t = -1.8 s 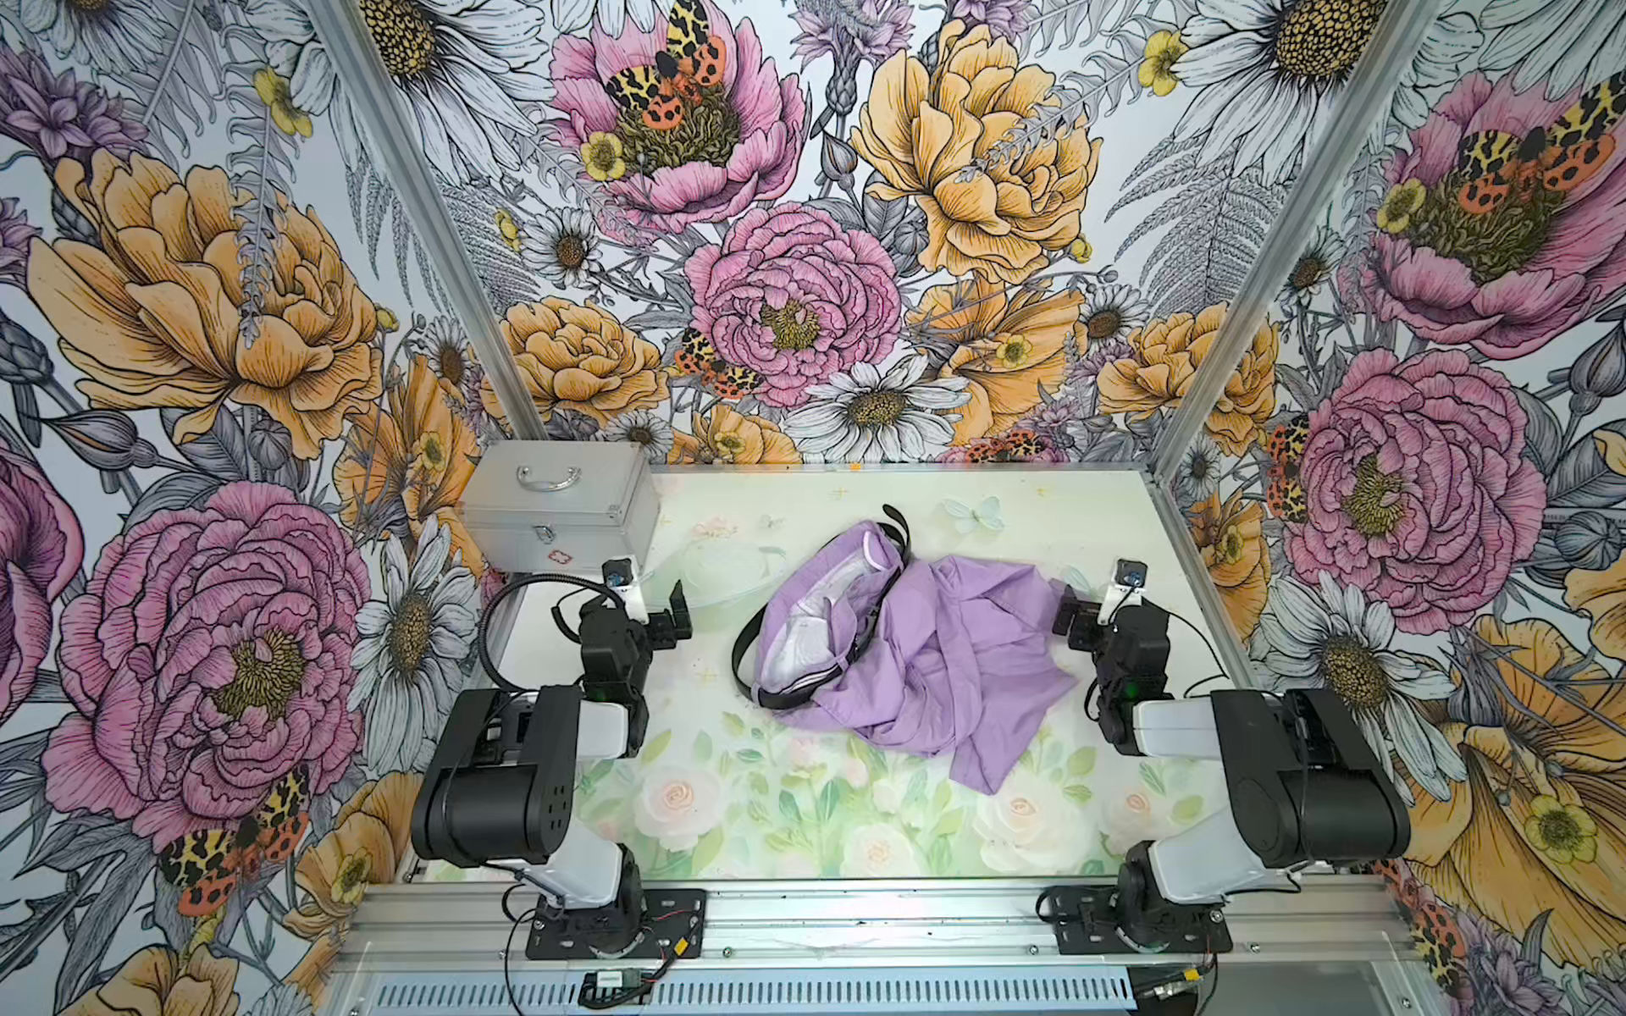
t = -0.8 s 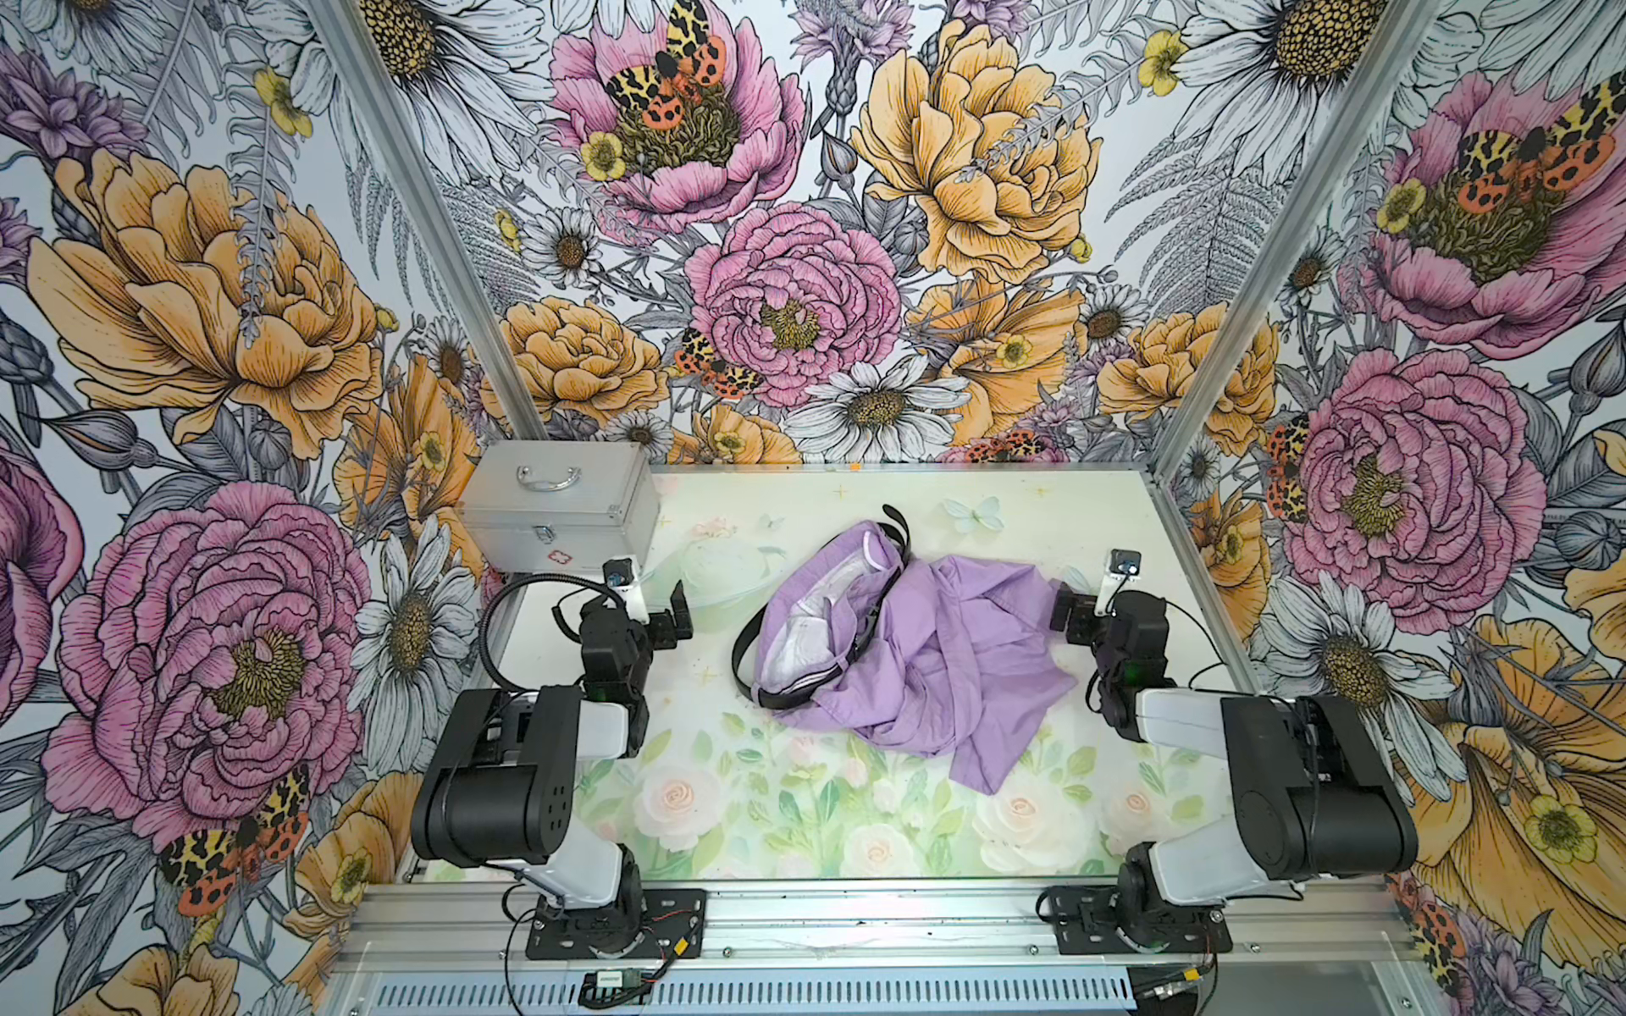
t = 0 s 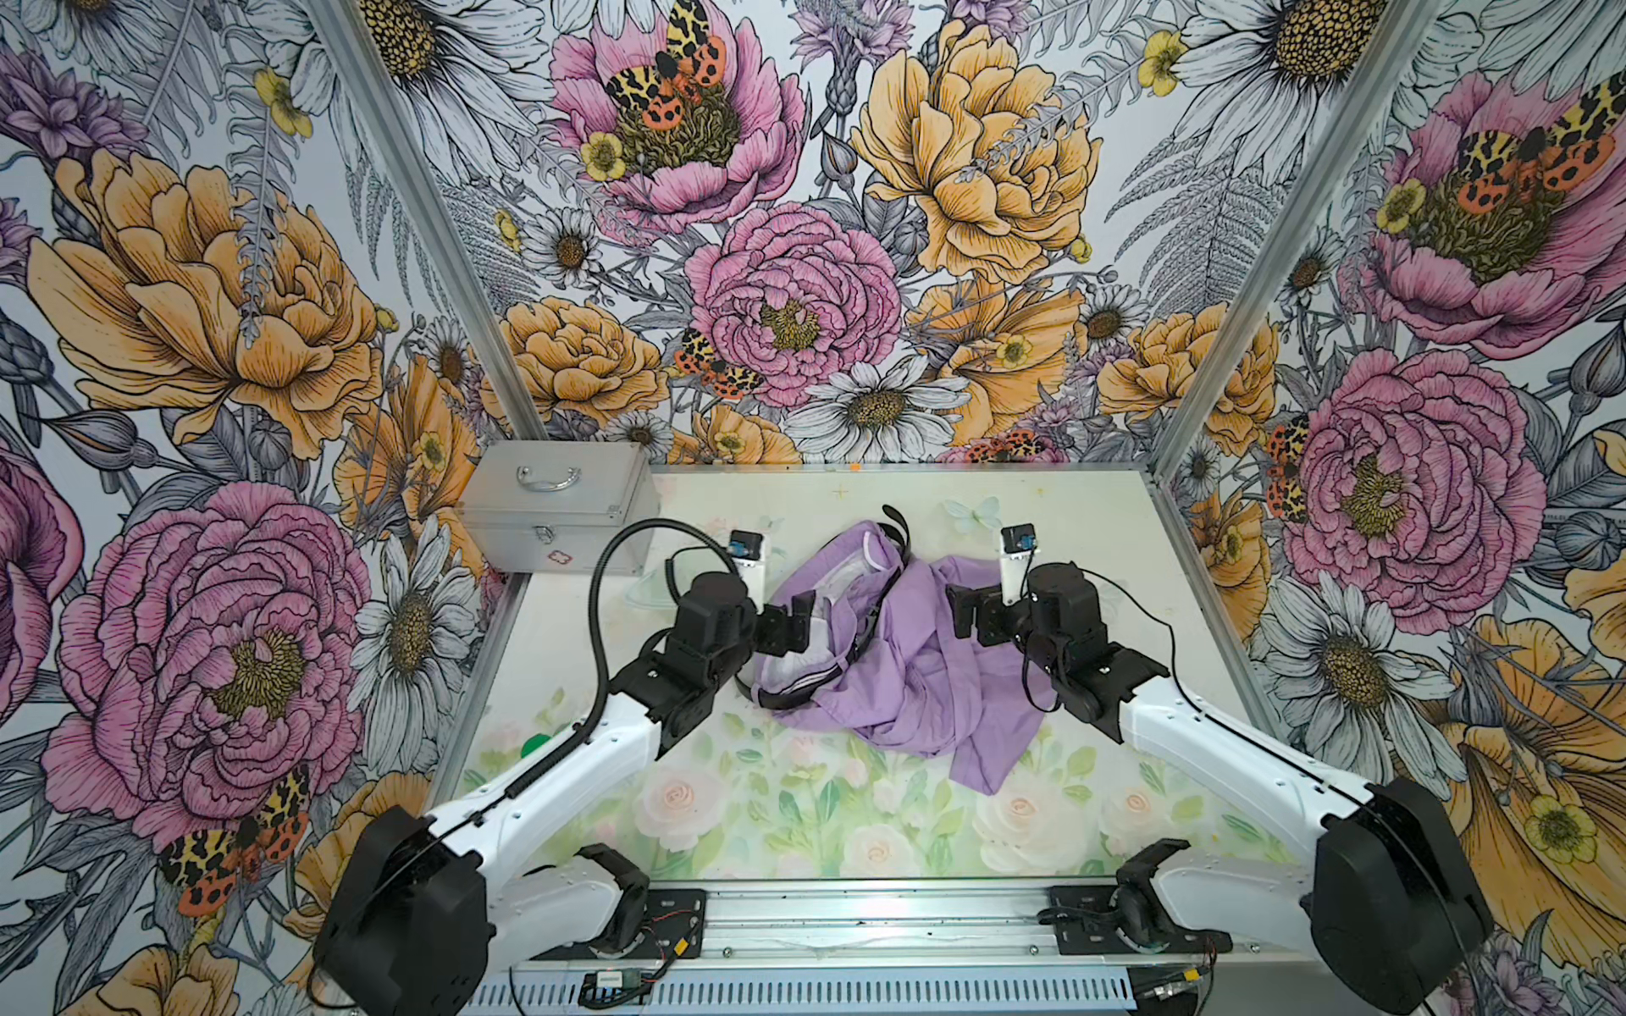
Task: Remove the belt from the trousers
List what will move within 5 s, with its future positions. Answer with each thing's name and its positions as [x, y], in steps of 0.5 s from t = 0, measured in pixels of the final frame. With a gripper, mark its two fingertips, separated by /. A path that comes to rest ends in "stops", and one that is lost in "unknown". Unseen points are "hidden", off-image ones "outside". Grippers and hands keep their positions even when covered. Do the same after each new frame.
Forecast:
black belt: [821, 622] [821, 622] [827, 616] [820, 593] [813, 602] [806, 627] [798, 633] [823, 532] [852, 497] [867, 525] [859, 536]
robot's left gripper: [747, 584]/[808, 595] [823, 632]/[840, 649] [824, 649]/[834, 656] [839, 624]/[841, 626] [842, 565]/[845, 566] [842, 620]/[843, 621] [831, 608]/[833, 608] [749, 539]/[801, 552] [815, 531]/[870, 546] [771, 567]/[826, 548] [777, 558]/[842, 566]
robot's right gripper: [949, 587]/[1012, 576] [910, 635]/[945, 624] [897, 657]/[927, 648] [924, 617]/[971, 596] [891, 561]/[933, 516] [851, 562]/[880, 513] [834, 547]/[853, 514] [870, 483]/[879, 475] [919, 436]/[932, 434] [935, 504]/[946, 506] [911, 516]/[921, 516]

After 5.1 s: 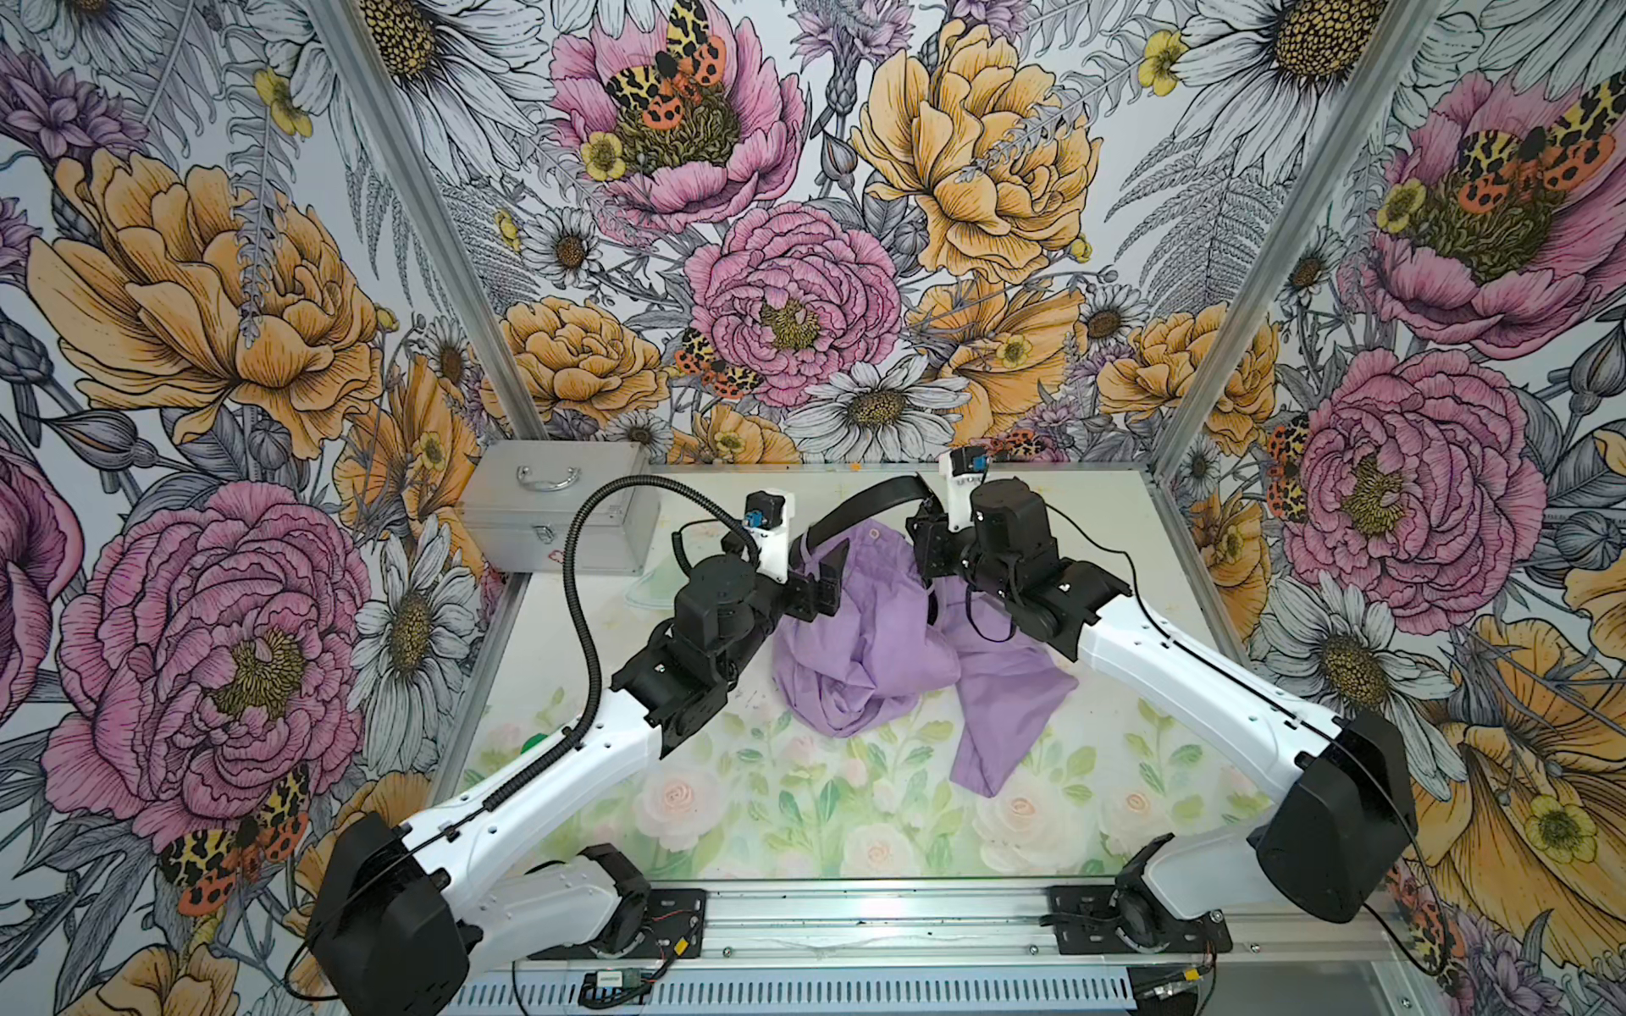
robot's left gripper: [780, 525]/[846, 545] [824, 518]/[867, 543] [858, 464]/[861, 466] [847, 506]/[850, 508] [886, 540]/[889, 541] [906, 544]/[908, 546] [852, 506]/[886, 520] [837, 561]/[871, 577] [864, 499]/[882, 511] [871, 496]/[874, 498] [875, 510]/[877, 511]
robot's right gripper: [908, 522]/[918, 521] [899, 534]/[910, 532] [878, 536]/[905, 523] [906, 609]/[940, 593] [924, 553]/[977, 530] [935, 534]/[946, 529] [914, 495]/[924, 493] [931, 500]/[940, 500] [896, 516]/[905, 512] [910, 499]/[952, 486] [924, 528]/[955, 518]

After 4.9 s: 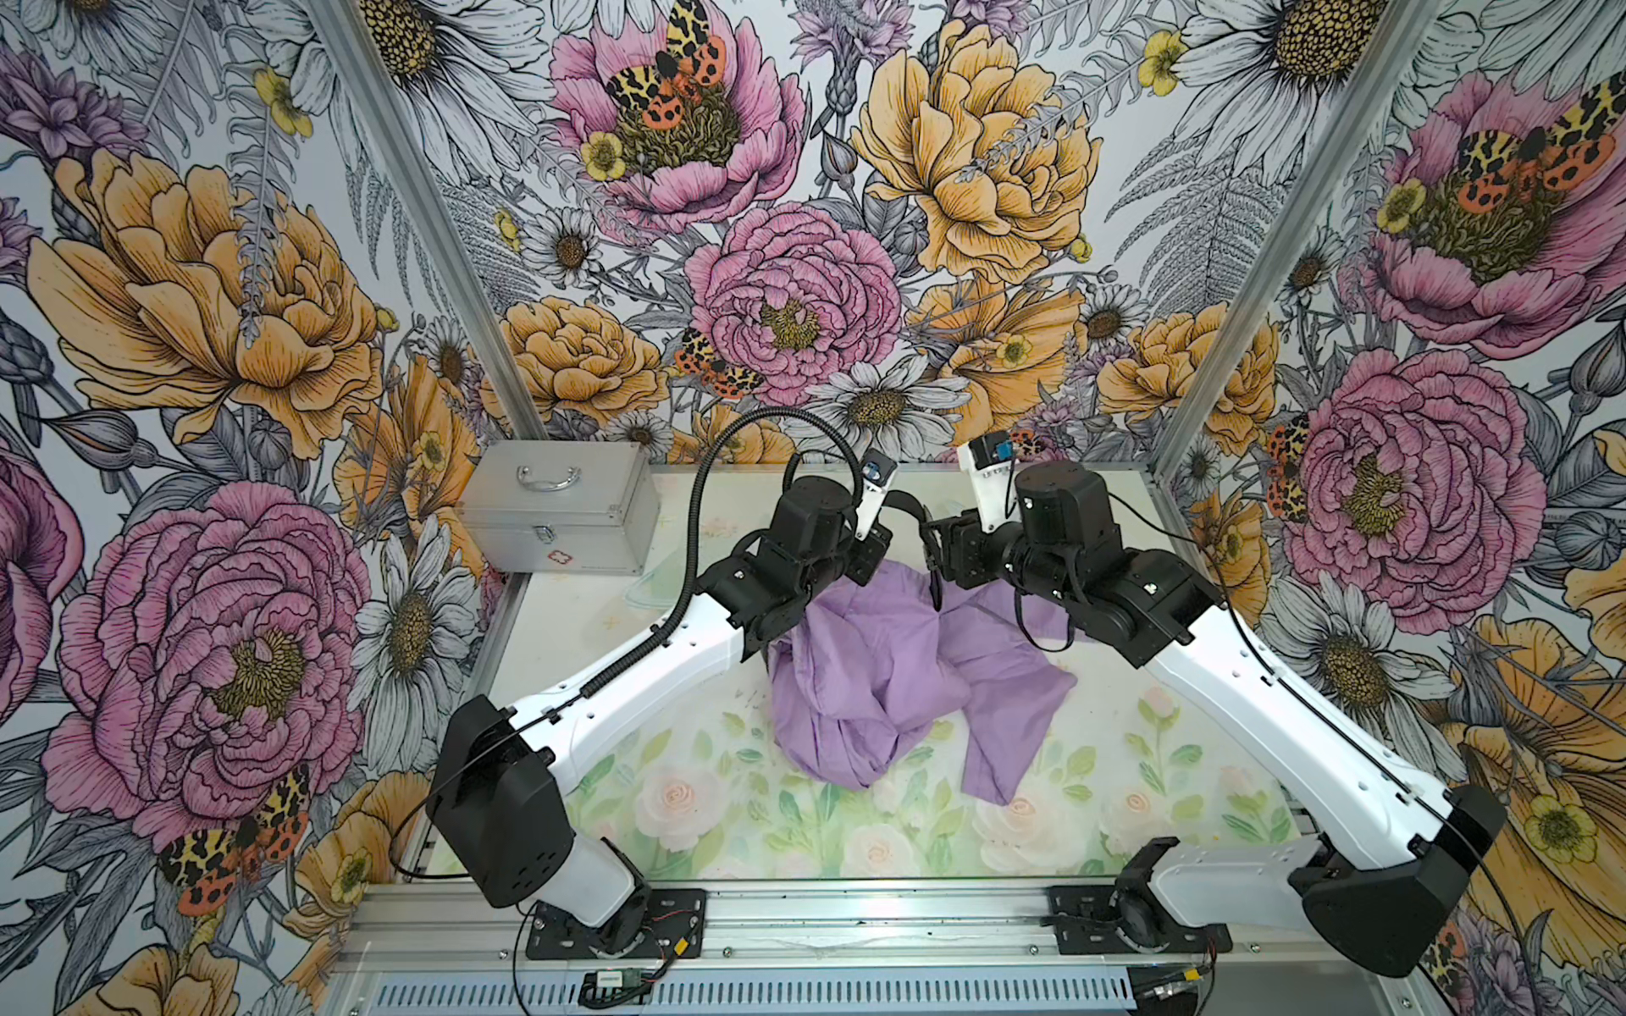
black belt: [861, 554] [861, 554] [861, 554] [861, 554] [859, 556] [848, 567] [832, 581] [831, 582] stops
robot's right gripper: [922, 529]/[962, 517] [906, 519]/[936, 505] [915, 526]/[933, 518] [917, 526]/[928, 521] [913, 529]/[925, 524] [908, 530]/[913, 528] [892, 522]/[897, 520] [886, 520]/[892, 517] [880, 520]/[884, 519] stops

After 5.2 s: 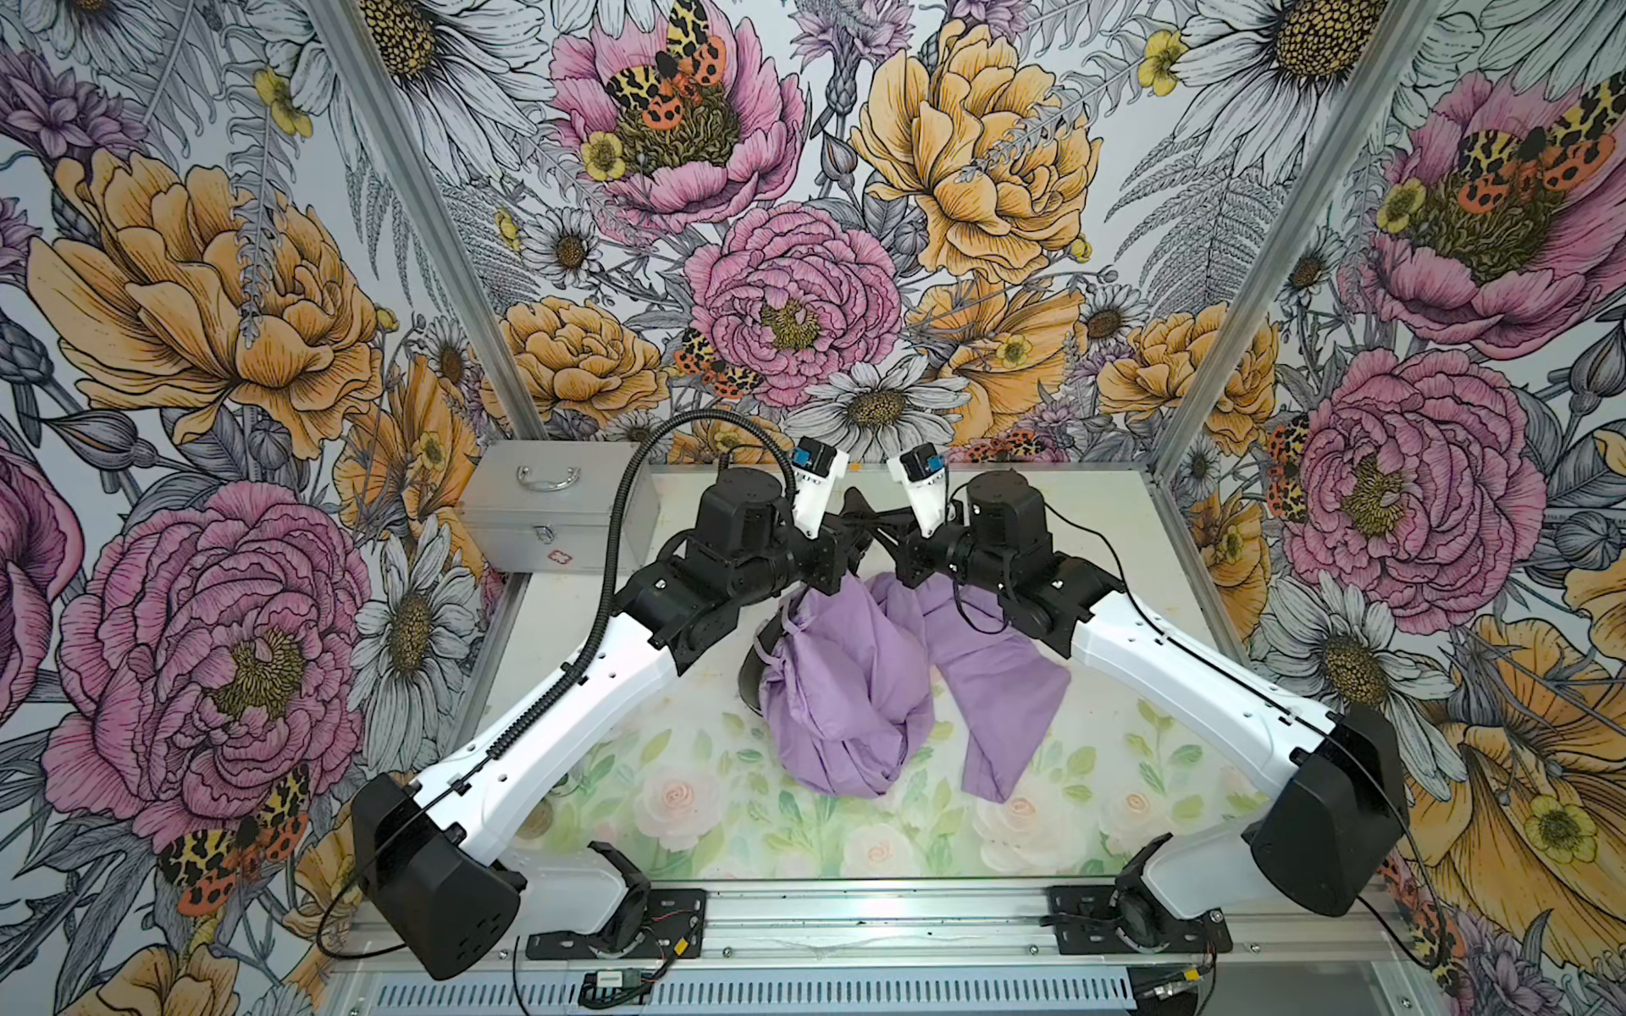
robot's left gripper: [863, 525]/[866, 526] [866, 521]/[868, 522] [862, 521]/[865, 522] [866, 472]/[900, 503] [880, 507]/[915, 559] [898, 514]/[900, 516] [897, 519]/[899, 521] [896, 520]/[898, 523] [896, 521]/[898, 523] [894, 532]/[897, 535] [883, 526]/[886, 527]
robot's right gripper: [870, 526]/[876, 522] [874, 528]/[883, 523] [879, 529]/[888, 524] [938, 543]/[947, 540] [936, 550]/[946, 547] [930, 551]/[940, 547] [928, 544]/[959, 535] [928, 546]/[952, 539] [931, 543]/[935, 542] [918, 552]/[922, 550] [893, 544]/[898, 542]

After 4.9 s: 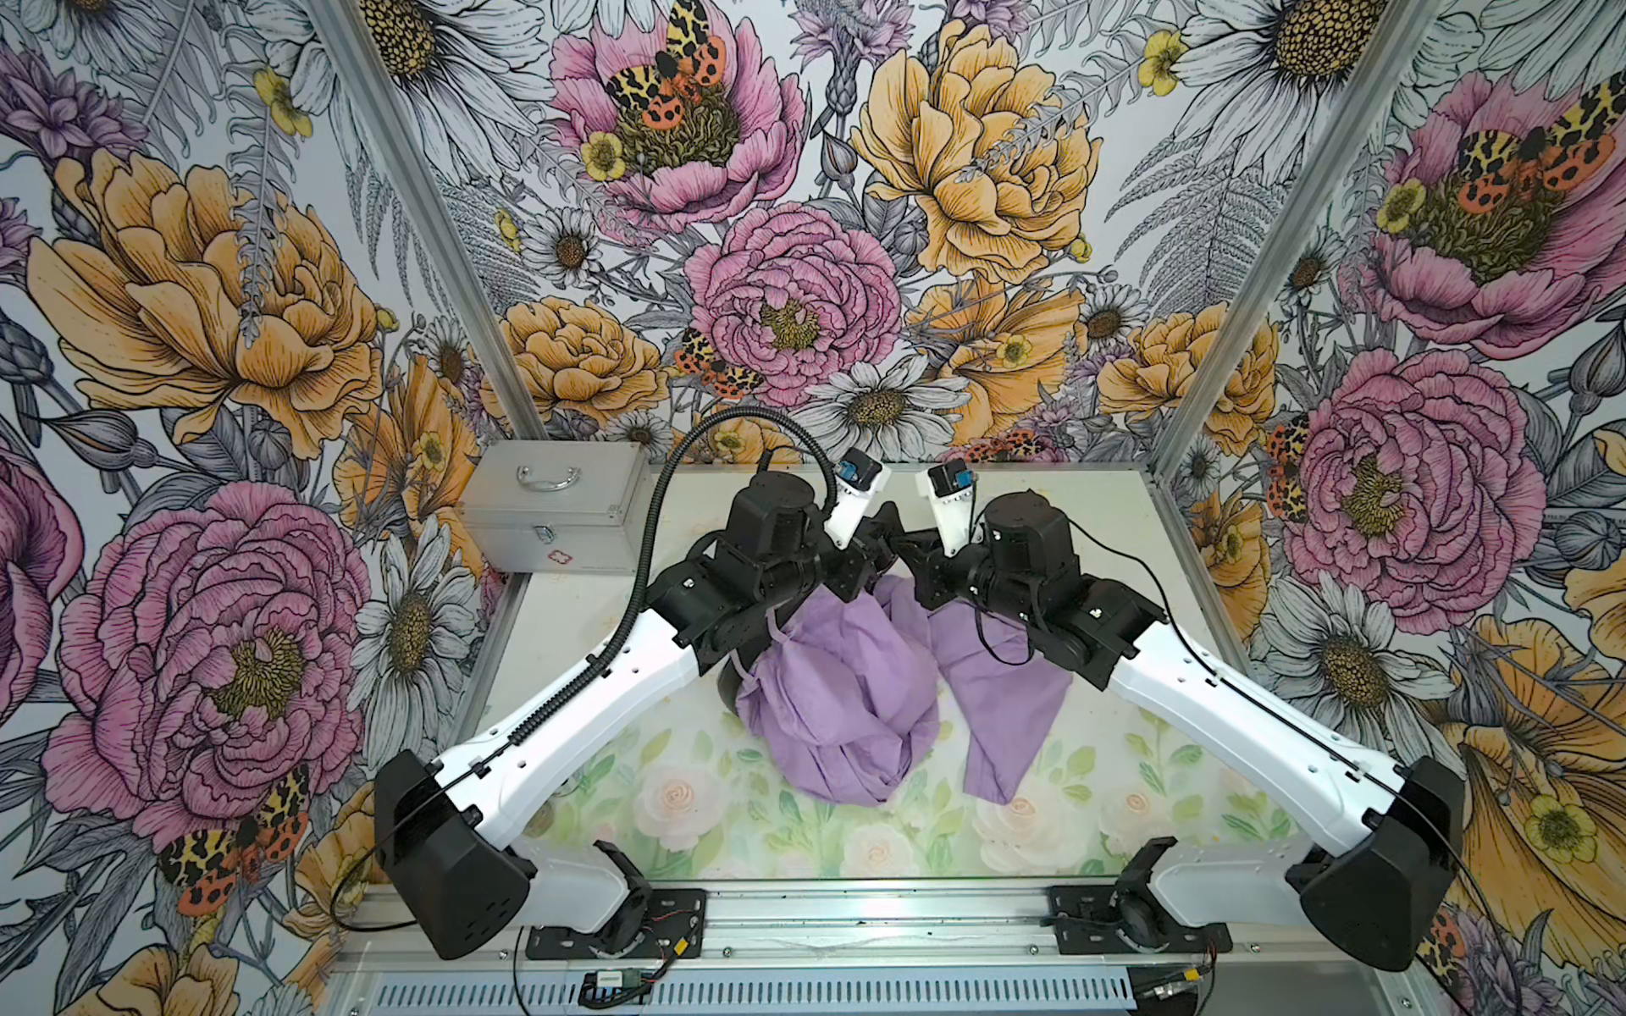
robot's right gripper: [895, 544]/[901, 541] [889, 543]/[894, 540] [890, 547]/[904, 540] [916, 558]/[947, 545] [895, 545]/[924, 530] [891, 534]/[909, 525] stops

